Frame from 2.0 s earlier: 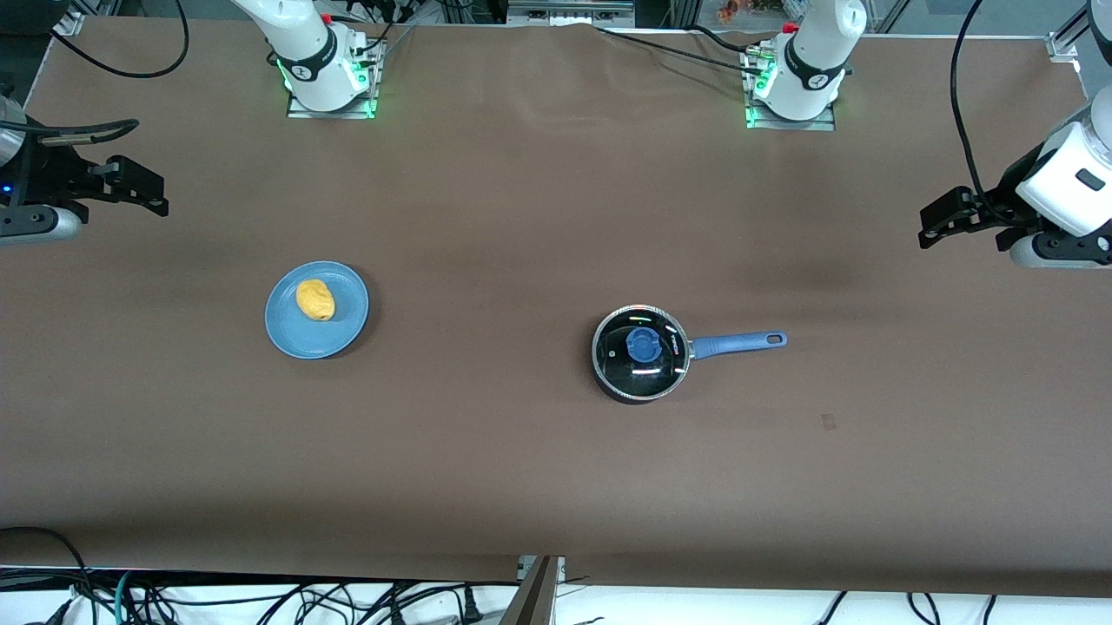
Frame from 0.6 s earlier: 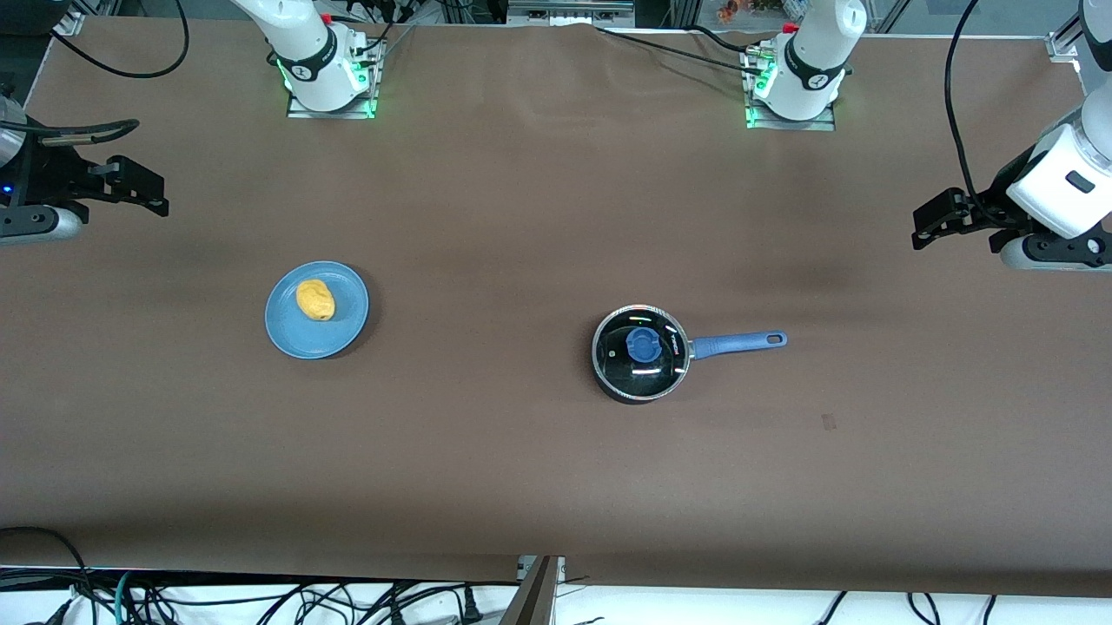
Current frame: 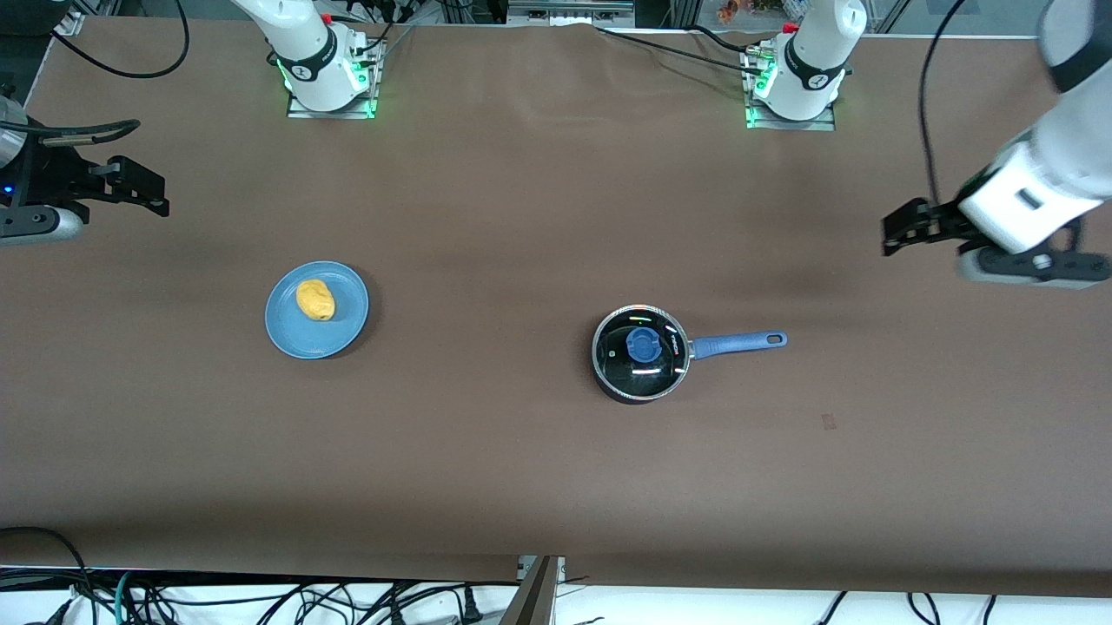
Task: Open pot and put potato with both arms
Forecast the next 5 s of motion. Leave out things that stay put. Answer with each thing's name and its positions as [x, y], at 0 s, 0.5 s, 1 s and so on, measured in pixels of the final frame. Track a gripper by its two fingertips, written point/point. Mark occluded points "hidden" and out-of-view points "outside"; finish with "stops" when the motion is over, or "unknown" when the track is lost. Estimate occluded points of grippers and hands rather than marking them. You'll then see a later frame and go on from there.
yellow potato: [314, 299] [314, 299] [314, 299] [314, 299] [314, 299] [314, 299] [314, 299] [314, 299] [316, 300] [315, 309] [321, 324]
glass lid with blue knob: [639, 352] [639, 352] [639, 352] [639, 352] [639, 352] [639, 352] [639, 352] [652, 352] [736, 348] [887, 344] [907, 337]
robot's left gripper: [886, 249]/[956, 254] [836, 281]/[899, 289] [757, 285]/[815, 280] [655, 323]/[706, 314] [624, 339]/[672, 332] [614, 344]/[662, 338] [624, 349]/[655, 345] [635, 351]/[665, 348] [716, 341]/[750, 343] [893, 335]/[922, 348] [901, 323]/[929, 338]
robot's right gripper: [92, 217]/[164, 210] [98, 227]/[170, 220] [145, 283]/[211, 275] [201, 312]/[257, 303] [248, 303]/[297, 295] [274, 300]/[320, 290] [287, 301]/[330, 286] [295, 302]/[337, 285] [295, 306]/[336, 289] [300, 312]/[326, 301] [302, 325]/[332, 315]

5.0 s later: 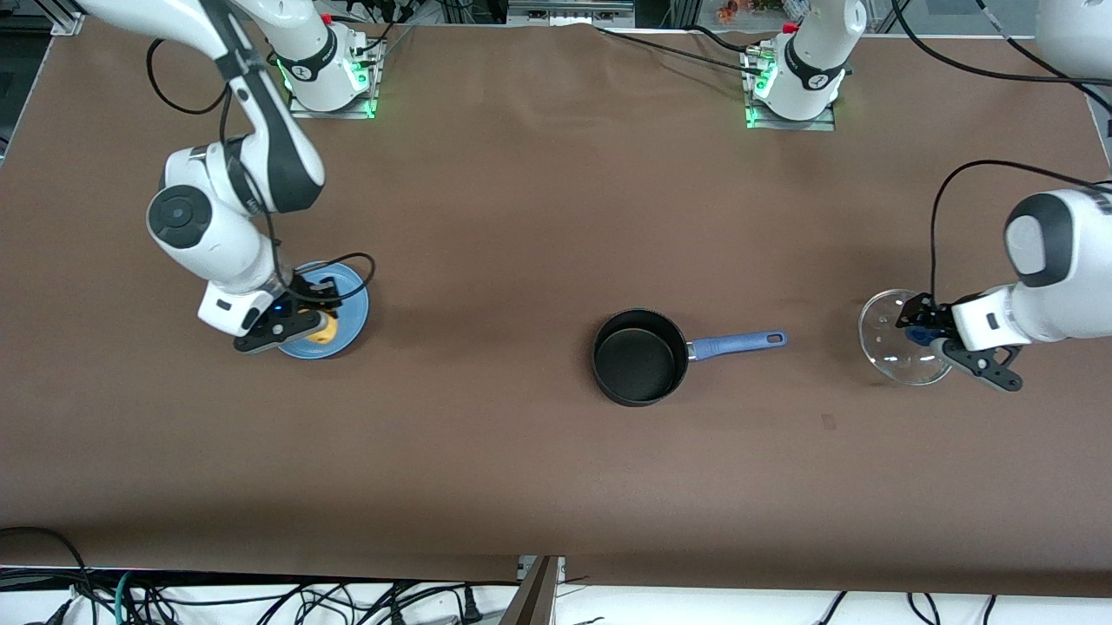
yellow potato: [318, 325] [452, 303] [548, 312] [593, 328] [616, 339] [637, 347] [657, 357] [660, 368] stops
glass lid with blue knob: [907, 337] [892, 368] [870, 381] stops
robot's left gripper: [902, 322]/[929, 338] [884, 353]/[911, 368] [859, 369]/[884, 383] [858, 361]/[896, 381] [879, 357]/[927, 379] [914, 286]/[977, 302] [889, 228]/[961, 233] [878, 227]/[947, 226] [877, 221]/[947, 221] [900, 220]/[972, 219] [905, 225]/[978, 224]
robot's right gripper: [300, 325]/[331, 315] [434, 298]/[466, 295] [542, 304]/[573, 308] [593, 317]/[623, 321] [620, 331]/[648, 335] [624, 338]/[650, 343] [610, 323]/[654, 332] [514, 328]/[567, 335] [348, 317]/[407, 315] [187, 271]/[255, 260] [120, 228]/[194, 220]

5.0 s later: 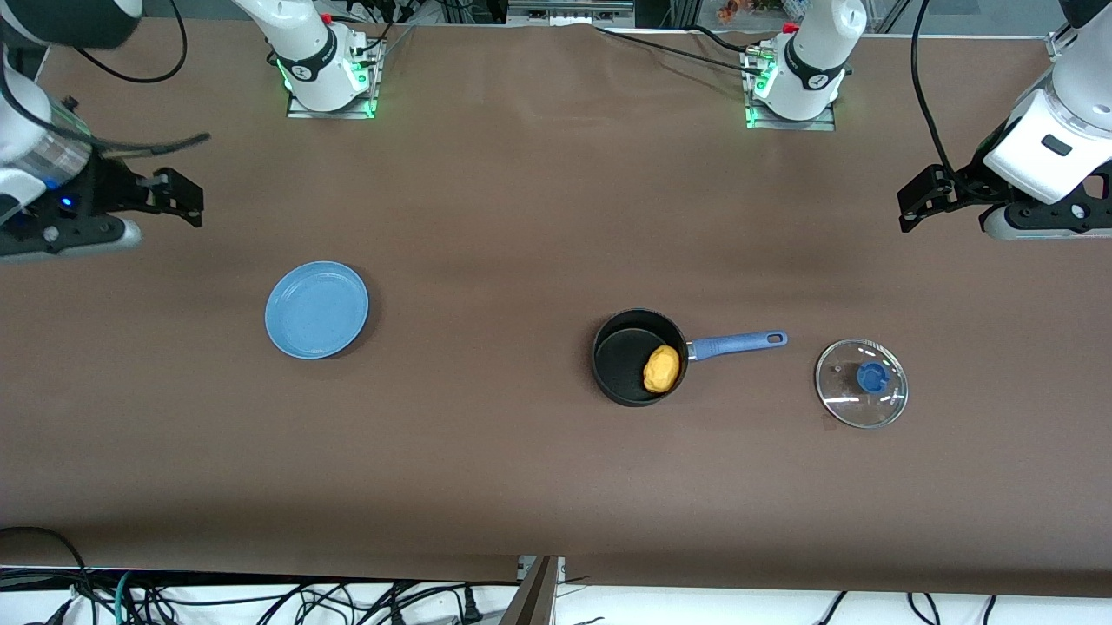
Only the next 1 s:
robot's right gripper: [121, 229]/[195, 220] [89, 208]/[164, 203] [88, 208]/[163, 203]

